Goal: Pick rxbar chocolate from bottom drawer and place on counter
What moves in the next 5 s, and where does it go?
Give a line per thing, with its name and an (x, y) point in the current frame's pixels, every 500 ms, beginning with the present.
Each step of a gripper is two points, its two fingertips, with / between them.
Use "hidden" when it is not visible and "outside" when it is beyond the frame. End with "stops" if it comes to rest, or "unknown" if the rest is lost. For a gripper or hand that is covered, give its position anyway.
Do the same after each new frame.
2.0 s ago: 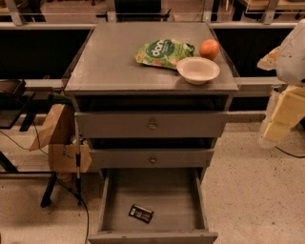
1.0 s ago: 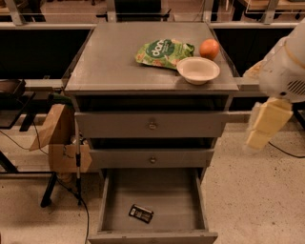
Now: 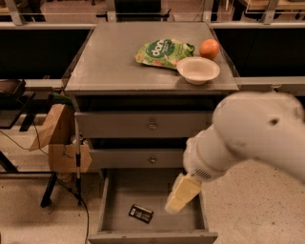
robot gripper: (170, 210)/(189, 142) (152, 234)/(168, 176) (153, 237)/(170, 179) (149, 229)/(166, 179) (145, 222)/(163, 178) (136, 219)/(155, 181) (128, 215)/(150, 180) (122, 220)/(144, 186) (122, 223)/(144, 190) (129, 222)/(148, 190) (135, 221)/(153, 190)

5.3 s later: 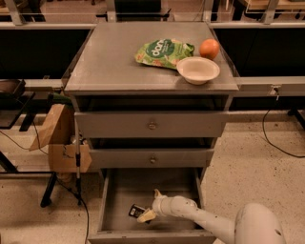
black rxbar chocolate bar: (141, 213) (141, 213) (141, 213) (141, 213) (141, 213) (141, 213) (141, 213) (141, 209) (142, 206) (144, 204) (146, 201)
robot gripper: (139, 220)/(156, 190) (138, 218)/(151, 192) (138, 224)/(154, 192) (139, 226)/(155, 193) (139, 225)/(153, 195) (139, 222)/(151, 196) (139, 219)/(150, 196) (140, 214)/(147, 199) (141, 211)/(146, 201) (142, 208)/(148, 198) (144, 206)/(150, 195)

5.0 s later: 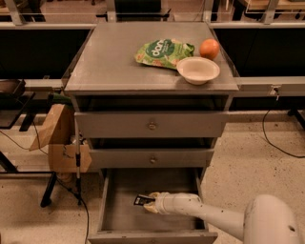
black rxbar chocolate bar: (146, 201) (150, 196) (155, 190) (160, 178) (166, 155) (165, 155) (166, 142) (156, 102) (142, 74) (130, 56) (124, 51)
robot gripper: (144, 206)/(150, 195) (148, 200)/(154, 190) (153, 193)/(159, 183) (159, 181)/(164, 172) (165, 158)/(170, 150) (165, 158)/(170, 150) (164, 147)/(170, 138) (154, 108)/(160, 99) (140, 78)/(147, 69) (128, 60)/(134, 52) (122, 55)/(129, 47)

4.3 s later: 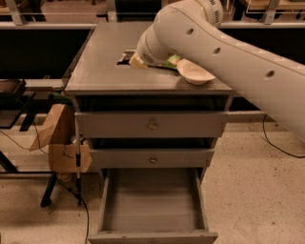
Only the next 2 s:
black rxbar chocolate bar: (132, 58) (126, 52) (119, 56) (114, 65) (116, 75)
robot gripper: (130, 62)/(136, 53) (124, 57)/(131, 49) (117, 60)/(123, 52) (109, 69)/(119, 55) (102, 80)/(121, 51)

